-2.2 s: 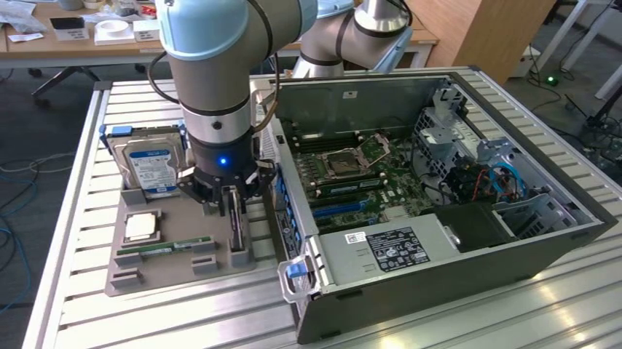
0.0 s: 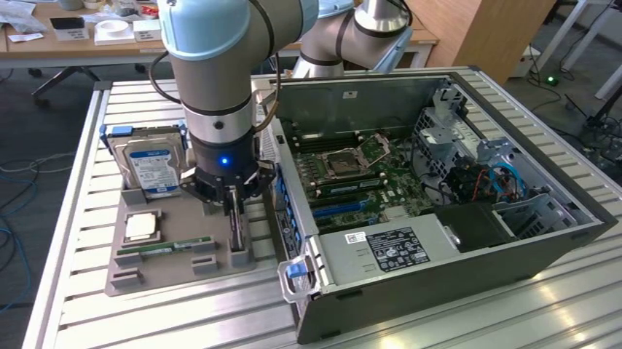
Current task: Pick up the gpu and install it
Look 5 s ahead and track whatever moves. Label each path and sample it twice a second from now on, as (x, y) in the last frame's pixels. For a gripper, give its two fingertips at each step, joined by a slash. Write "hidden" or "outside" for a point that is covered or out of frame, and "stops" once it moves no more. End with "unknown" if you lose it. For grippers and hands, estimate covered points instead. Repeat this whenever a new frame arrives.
graphics card with black fan: (233, 207) (233, 207) (233, 207) (233, 206) (233, 204) (232, 198) (231, 191) (231, 184) (230, 176) (229, 166) (227, 155)
gripper: (240, 209)/(229, 210) (240, 209)/(229, 210) (240, 209)/(229, 210) (240, 209)/(229, 210) (239, 206)/(229, 207) (239, 202)/(228, 204) (238, 194)/(227, 195) (238, 186)/(226, 188) (237, 177)/(225, 178) (236, 167)/(223, 168) (235, 157)/(222, 158)

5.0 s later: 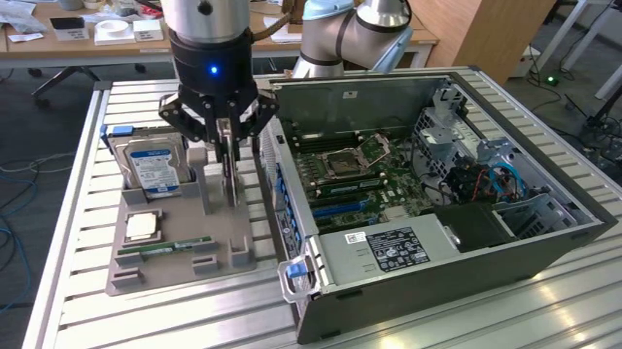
graphics card with black fan: (227, 155) (227, 145) (225, 135) (225, 128) (224, 124) (224, 121) (230, 120) (236, 119) (242, 118) (250, 117) (264, 115)
gripper: (235, 157)/(222, 158) (234, 146)/(220, 147) (233, 134)/(219, 135) (232, 126)/(218, 127) (231, 121)/(217, 122) (231, 119)/(217, 120) (231, 119)/(217, 120) (235, 119)/(221, 120) (244, 118)/(230, 119) (255, 116)/(241, 117) (268, 115)/(255, 115)

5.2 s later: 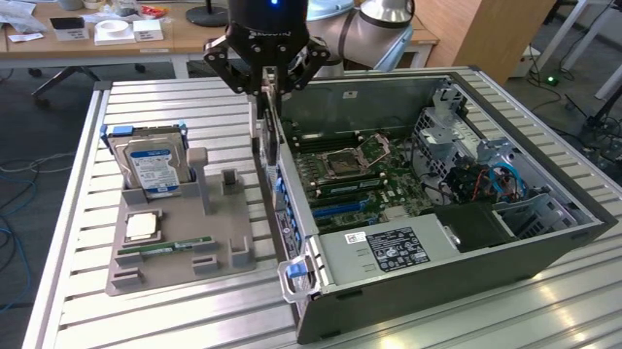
graphics card with black fan: (270, 114) (286, 113) (303, 111) (319, 110) (334, 108) (348, 107) (361, 106) (372, 105) (383, 103) (393, 102) (402, 101)
gripper: (274, 114)/(261, 114) (289, 112)/(276, 112) (305, 110)/(292, 110) (320, 108)/(308, 108) (335, 106)/(323, 107) (349, 105)/(337, 106) (363, 104)/(352, 104) (375, 103)/(364, 103) (386, 101)/(375, 102) (398, 100)/(387, 101) (409, 99)/(399, 100)

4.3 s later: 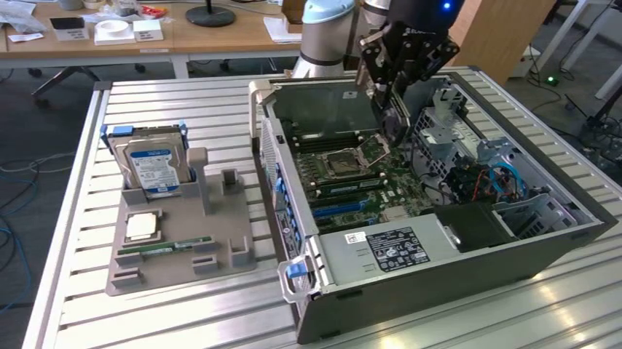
graphics card with black fan: (390, 103) (399, 102) (408, 101) (417, 100) (425, 99) (427, 98) (429, 98) (431, 97) stops
gripper: (394, 101)/(383, 102) (405, 100)/(394, 101) (416, 99)/(405, 100) (425, 98)/(415, 99) (434, 97)/(424, 98) (437, 97)/(427, 98) (437, 97)/(427, 98) (440, 97)/(430, 98) stops

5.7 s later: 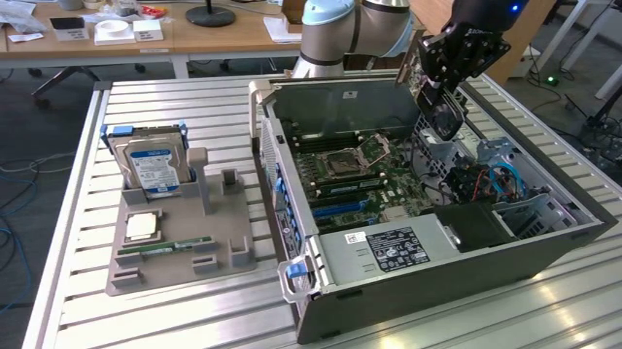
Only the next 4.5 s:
graphics card with black fan: (433, 96) (433, 96) (433, 96) (432, 96) (430, 97) (429, 97) (427, 97) (425, 97) stops

